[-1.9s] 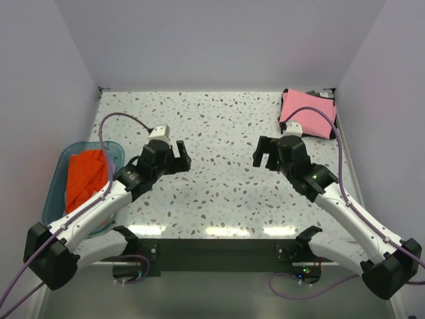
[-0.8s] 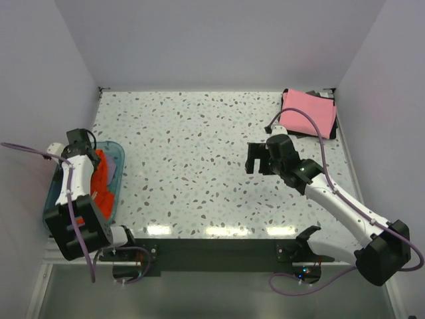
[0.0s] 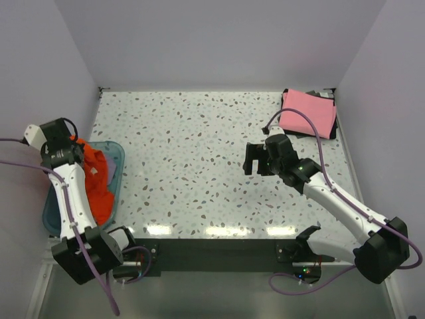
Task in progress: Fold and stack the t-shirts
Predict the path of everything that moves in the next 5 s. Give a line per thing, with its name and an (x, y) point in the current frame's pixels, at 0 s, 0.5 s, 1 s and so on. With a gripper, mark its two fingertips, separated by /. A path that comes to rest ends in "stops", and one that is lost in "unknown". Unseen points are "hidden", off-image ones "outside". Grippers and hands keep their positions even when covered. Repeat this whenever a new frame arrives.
orange t-shirt: (90, 181) (138, 110) (204, 117) (212, 158) (212, 165) (212, 165) (212, 165) (211, 164) (207, 164) stops
robot's left gripper: (75, 154)/(75, 154) (136, 72)/(136, 72) (196, 74)/(196, 74) (172, 125)/(188, 121) (162, 159)/(173, 154) (171, 170)/(179, 167) (173, 168)/(179, 165) (169, 160)/(170, 160) (149, 147)/(149, 146) (143, 155)/(155, 147) (151, 163)/(165, 156)
robot's right gripper: (244, 166)/(266, 165) (244, 163)/(266, 162) (248, 156)/(271, 155) (247, 162)/(269, 162) (259, 182)/(280, 184) (261, 191)/(278, 195) (266, 194)/(272, 195) (277, 183)/(277, 183) (290, 164)/(290, 164) (282, 169)/(286, 171) (271, 176)/(278, 179)

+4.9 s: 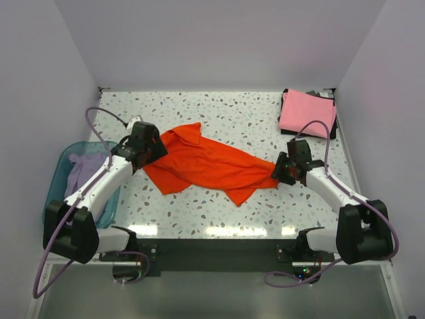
orange t-shirt: (206, 164) (206, 164) (206, 164) (206, 164) (208, 164) (214, 159) (200, 140) (190, 146) (206, 85) (204, 96) (206, 130)
robot's left gripper: (149, 159)/(163, 152) (160, 187)/(174, 182) (160, 190)/(174, 186) (164, 191)/(168, 190) (163, 179)/(163, 179) (148, 140)/(148, 140) (103, 102)/(103, 102) (128, 51)/(128, 51) (151, 20)/(151, 20) (137, 54)/(137, 54) (150, 170)/(150, 170)
robot's right gripper: (271, 176)/(278, 179) (270, 169)/(278, 172) (269, 169)/(275, 172) (272, 174)/(272, 175) (275, 173)/(275, 173) (284, 145)/(284, 145) (311, 106)/(311, 106) (288, 74)/(288, 74) (271, 47)/(271, 47) (277, 87)/(277, 87) (274, 168)/(274, 168)

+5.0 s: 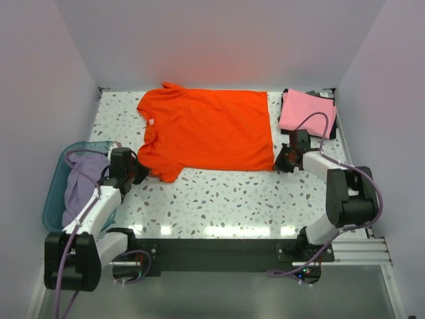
orange t-shirt: (206, 131) (208, 141) stops
robot's left gripper: (150, 170)/(150, 170) (149, 189)/(149, 189) (150, 199)/(159, 191) (149, 150)/(152, 148) (150, 146)/(158, 142) (148, 145)/(148, 145) (131, 152)/(134, 150) (127, 145)/(134, 140) (146, 193)/(155, 187) (146, 208)/(153, 201) (149, 203)/(156, 197)
robot's right gripper: (274, 168)/(274, 168) (282, 177)/(282, 177) (280, 179)/(285, 182) (250, 168)/(260, 169) (198, 194)/(208, 191) (184, 204)/(193, 200) (183, 202)/(192, 198) (188, 198)/(195, 195) (226, 183)/(234, 182) (262, 174)/(270, 176) (271, 174)/(279, 176)

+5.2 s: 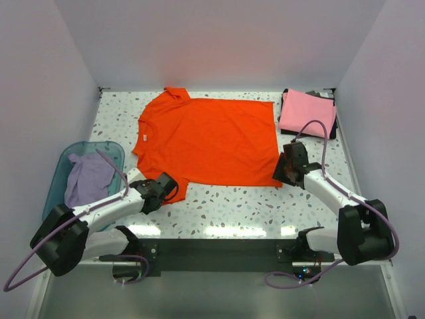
orange t-shirt: (207, 143) (207, 143) (207, 143) (207, 144) (209, 142) (211, 135) stops
robot's left gripper: (150, 202)/(152, 201) (154, 199)/(154, 199) (152, 199)/(152, 199) (151, 197)/(151, 197) (153, 170)/(153, 170) (157, 136)/(157, 136) (160, 126)/(160, 126) (160, 123)/(160, 123) (154, 120)/(166, 112) (158, 132)/(160, 130) (169, 139)/(170, 138)
robot's right gripper: (275, 176)/(283, 179) (275, 180)/(283, 184) (278, 184)/(281, 185) (283, 182)/(283, 182) (282, 171)/(282, 171) (279, 147)/(279, 147) (279, 143)/(279, 143) (280, 144)/(280, 144) (275, 139)/(284, 144) (258, 138)/(266, 141) (254, 143)/(262, 145)

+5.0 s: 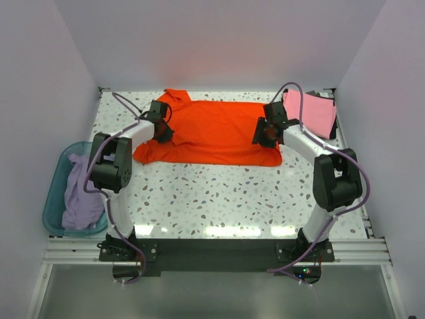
orange t-shirt: (211, 132) (211, 132) (211, 132) (211, 132) (211, 132) (211, 132) (211, 132) (211, 132) (211, 136) (209, 148) (207, 160)
robot's left gripper: (169, 139)/(169, 139) (175, 130)/(177, 130) (181, 119)/(190, 113) (153, 139)/(162, 131) (140, 167)/(149, 159) (141, 168)/(148, 161) (138, 168)/(144, 161) (138, 158)/(139, 157) (135, 158)/(135, 158) (129, 177)/(129, 177) (120, 169)/(134, 154)
robot's right gripper: (254, 143)/(261, 145) (254, 145)/(262, 147) (255, 145)/(263, 147) (268, 152)/(276, 155) (276, 161)/(285, 165) (278, 159)/(287, 164) (275, 158)/(282, 163) (277, 162)/(277, 162) (284, 161)/(284, 161) (292, 172)/(293, 173) (290, 159)/(306, 169)

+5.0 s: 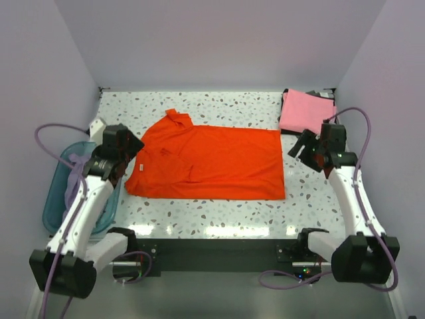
robot's left gripper: (123, 156)/(137, 142) (160, 109)/(171, 106) (163, 113)/(171, 108) (165, 117)/(172, 111) (171, 115)/(173, 113) (173, 112)/(175, 110) (173, 111)/(174, 109) (173, 110)/(174, 109) (172, 106)/(172, 106) (167, 109)/(167, 109) (165, 127)/(165, 127)
robot's right gripper: (289, 153)/(304, 162) (265, 120)/(275, 123) (254, 113)/(263, 115) (256, 115)/(265, 116) (265, 119)/(274, 121) (276, 125)/(283, 127) (274, 131)/(281, 133) (276, 131)/(280, 133) (277, 132)/(277, 132) (279, 130)/(279, 130) (282, 137)/(282, 137)

